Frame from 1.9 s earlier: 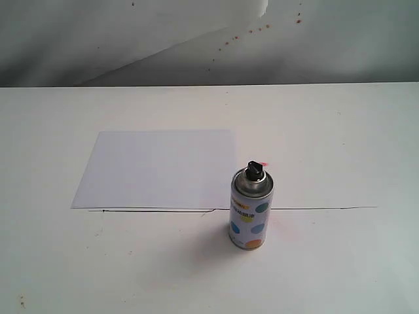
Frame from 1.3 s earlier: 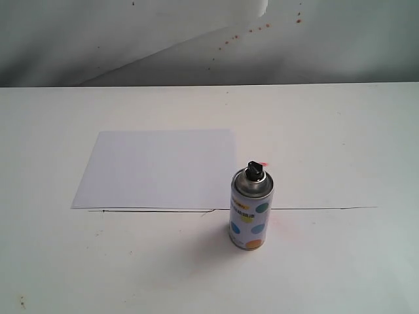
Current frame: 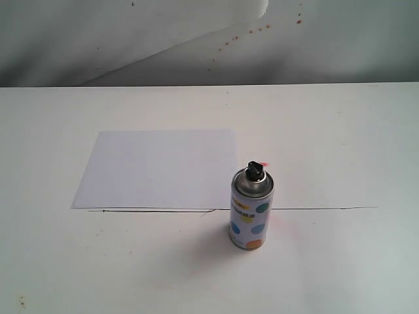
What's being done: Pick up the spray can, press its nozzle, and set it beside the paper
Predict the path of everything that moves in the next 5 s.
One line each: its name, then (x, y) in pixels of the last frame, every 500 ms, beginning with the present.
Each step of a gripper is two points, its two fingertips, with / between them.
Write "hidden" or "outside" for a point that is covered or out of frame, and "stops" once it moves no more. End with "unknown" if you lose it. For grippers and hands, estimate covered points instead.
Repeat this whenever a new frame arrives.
robot's right gripper: outside outside outside (418, 151)/(418, 151) (379, 175)/(380, 175) (333, 213)/(334, 213) (305, 241)/(306, 240) (278, 251)/(320, 213) (278, 233)/(323, 206) (253, 229)/(295, 200) (250, 222)/(293, 193)

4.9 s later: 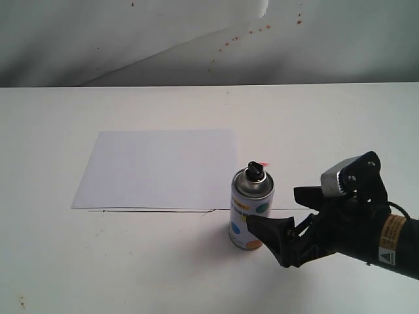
robot's right gripper: (250, 222)/(293, 193) (250, 222)/(293, 193) (249, 226)/(292, 200) (245, 220)/(288, 194) (243, 229)/(285, 204) (238, 218)/(278, 194) (232, 229)/(273, 204) (223, 225)/(264, 199) (223, 222)/(264, 197) (219, 226)/(259, 203) (227, 217)/(254, 203)

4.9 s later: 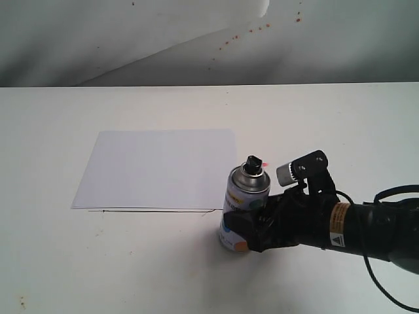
spray can with colored dots: (244, 207) (256, 176) (267, 146) (271, 131) (272, 121) (274, 110) (249, 124) (225, 137) (215, 143) stops
robot's right gripper: (226, 219)/(253, 205) (238, 207)/(265, 192) (253, 153)/(284, 135) (253, 152)/(282, 132) (254, 141)/(282, 118) (266, 125)/(291, 97) (239, 128)/(253, 96) (214, 153)/(220, 121) (215, 157)/(218, 126) (212, 159)/(216, 128) (210, 158)/(214, 126)

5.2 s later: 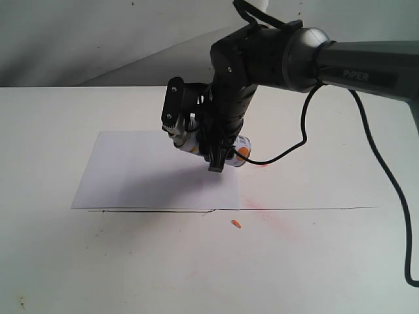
spray can with colored dots: (212, 143) (213, 143) (226, 137) (226, 139) (227, 141) (235, 151) stops
robot's left gripper: outside outside (52, 46)/(52, 46) (135, 73)/(135, 73) (183, 112)/(183, 112) (197, 130)/(197, 130) (208, 141)/(208, 141) (210, 153)/(210, 153) (218, 149)/(218, 149) (226, 154)/(226, 154) (225, 155)/(225, 155)
robot's right gripper: (210, 158)/(214, 126) (211, 157)/(215, 126) (222, 152)/(227, 121) (223, 153)/(227, 123) (224, 153)/(228, 122) (236, 164)/(238, 134) stops

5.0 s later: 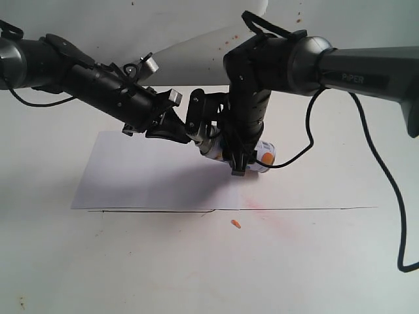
spray can with colored dots: (236, 150) (239, 140) (246, 128) (286, 74) (325, 32) (307, 68) (288, 103) (282, 122) stops
robot's left gripper: (225, 155)/(225, 155) (223, 157)/(223, 157) (167, 114)/(167, 114) outside outside outside outside stops
robot's right gripper: (235, 164)/(238, 134) (235, 164)/(238, 134) (244, 145)/(250, 114) (271, 65)/(303, 56) (324, 34)/(367, 28) (283, 96)/(317, 87) (265, 120)/(293, 113) (266, 128)/(294, 123) (256, 128)/(300, 119) (266, 62)/(319, 50) outside

